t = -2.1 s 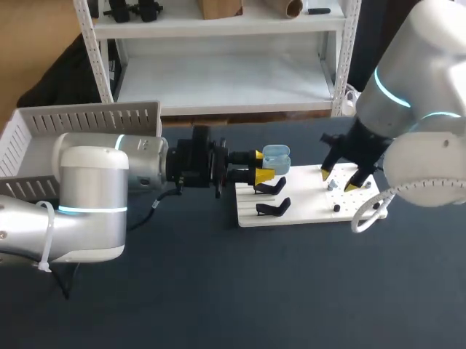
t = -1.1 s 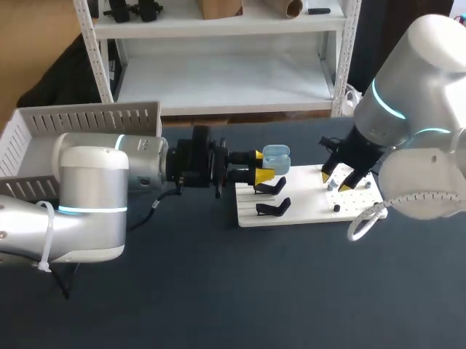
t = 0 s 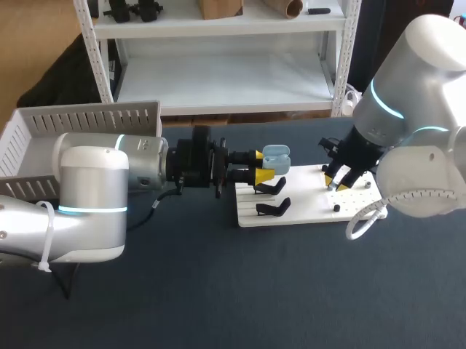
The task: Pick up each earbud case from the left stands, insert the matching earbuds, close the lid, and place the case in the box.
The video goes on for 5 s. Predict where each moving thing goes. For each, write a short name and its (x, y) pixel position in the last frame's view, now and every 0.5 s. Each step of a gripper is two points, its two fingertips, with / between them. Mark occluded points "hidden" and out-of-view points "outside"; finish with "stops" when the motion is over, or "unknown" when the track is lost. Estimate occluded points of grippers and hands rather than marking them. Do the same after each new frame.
light blue earbud: (332, 185) (331, 184) (331, 184) (331, 184) (331, 184) (331, 184) (331, 184) (330, 184) (330, 178) (343, 163) (341, 142)
robot's right gripper: (331, 185)/(338, 188) (334, 178)/(335, 178) (340, 178)/(345, 181) (326, 179)/(345, 188) (327, 179)/(343, 188) (328, 181)/(341, 189) (326, 183)/(337, 190) (328, 184)/(335, 188) (327, 179)/(334, 183) (343, 164)/(349, 169) (337, 139)/(345, 144)

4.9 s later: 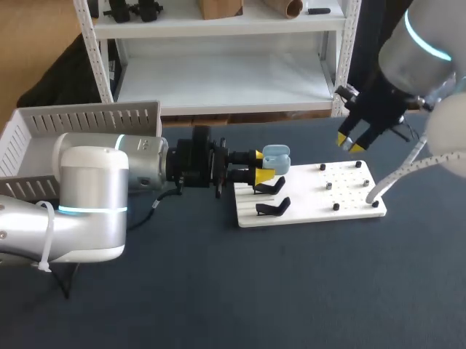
light blue earbud: (347, 144) (314, 136) (297, 135) (280, 135) (270, 141) (271, 148) (271, 153) stops
robot's right gripper: (344, 145)/(351, 150) (311, 136)/(319, 140) (284, 137)/(293, 139) (276, 135)/(285, 136) (265, 140)/(274, 141) (267, 148)/(275, 148) (267, 152)/(275, 153) stops

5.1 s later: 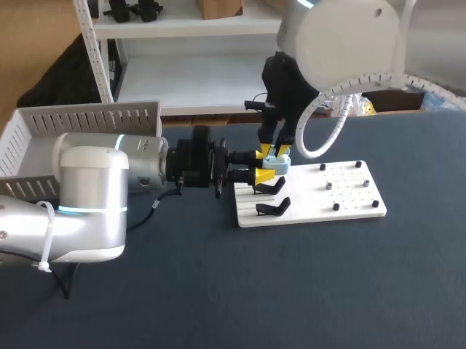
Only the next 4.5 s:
light blue earbud case: (276, 160) (276, 160) (276, 160) (276, 160) (276, 160) (276, 160) (276, 160) (276, 162) (274, 161) (236, 146)
robot's left gripper: (274, 163)/(274, 172) (274, 163)/(274, 171) (274, 163)/(274, 172) (274, 163)/(274, 172) (274, 163)/(274, 172) (274, 163)/(274, 172) (274, 163)/(274, 172) (274, 163)/(274, 172) (274, 163)/(274, 172) (235, 142)/(236, 151)
robot's right gripper: (268, 154)/(276, 155) (268, 155)/(276, 155) (268, 156)/(276, 156) (261, 154)/(279, 155) (261, 138)/(289, 139) (276, 130)/(322, 139) (279, 146)/(324, 154) (277, 149)/(323, 156) (282, 125)/(328, 135) (295, 131)/(340, 145)

